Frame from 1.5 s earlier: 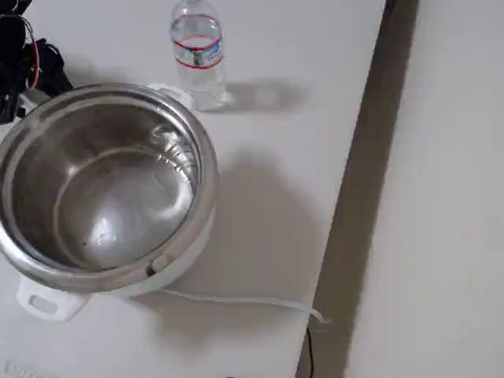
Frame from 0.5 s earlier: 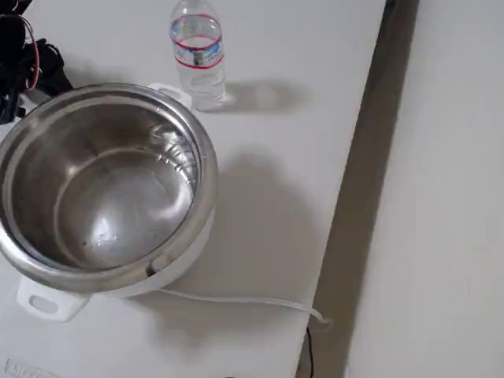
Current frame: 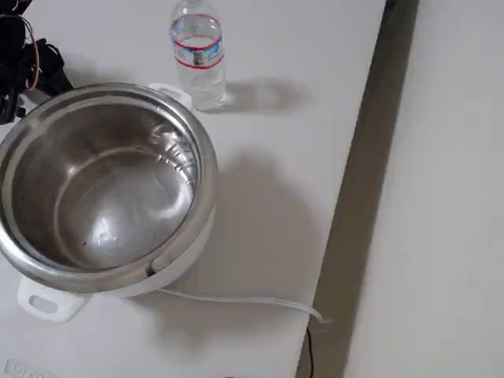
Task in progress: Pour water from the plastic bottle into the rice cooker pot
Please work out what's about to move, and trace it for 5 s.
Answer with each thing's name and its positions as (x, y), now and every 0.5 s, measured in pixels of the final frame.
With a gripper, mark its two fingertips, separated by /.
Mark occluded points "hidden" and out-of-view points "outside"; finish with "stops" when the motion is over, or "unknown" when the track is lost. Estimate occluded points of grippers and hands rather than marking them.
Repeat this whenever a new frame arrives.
clear plastic water bottle: (199, 54) (199, 54) (199, 54) (205, 57) (211, 61) (212, 62) (193, 47) (175, 32) (161, 30) (154, 46) (146, 63)
black robot gripper: (76, 106)/(80, 99) (94, 94)/(104, 70) (112, 82)/(128, 42) (152, 88)/(164, 51) (192, 93)/(200, 60) (219, 94)/(224, 64) (194, 77)/(204, 46) (169, 61)/(184, 29) (157, 49)/(170, 21) (163, 46)/(166, 25) (169, 44)/(162, 30)

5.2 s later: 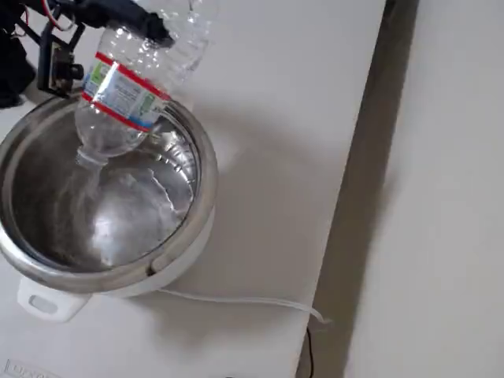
clear plastic water bottle: (143, 69) (135, 60) (130, 60) (125, 65) (121, 67) (125, 55) (134, 36) (154, 37) (174, 37) (194, 38) (216, 59)
black robot gripper: (172, 43)/(161, 31) (169, 23)/(157, 17) (163, 20)/(152, 14) (155, 28)/(145, 19) (148, 33)/(139, 21) (149, 22)/(149, 17) (154, 0)/(167, 9) (170, 23)/(180, 20) (187, 45)/(193, 30) (203, 68)/(206, 41) (225, 93)/(229, 63)

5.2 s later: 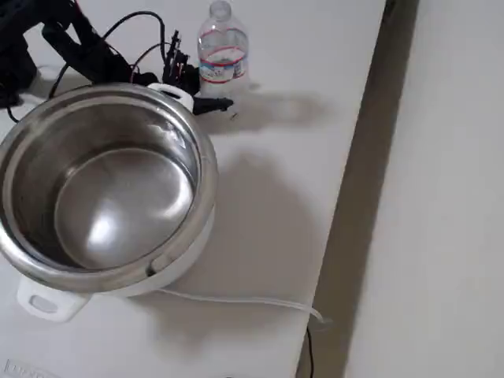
clear plastic water bottle: (224, 67) (216, 60) (210, 54) stops
black robot gripper: (233, 103)/(238, 72) (209, 93)/(213, 53) (184, 85)/(189, 36) (162, 83)/(167, 28) (131, 90)/(136, 47) (97, 100)/(103, 74) (63, 110)/(70, 100) (57, 112)/(63, 106) stops

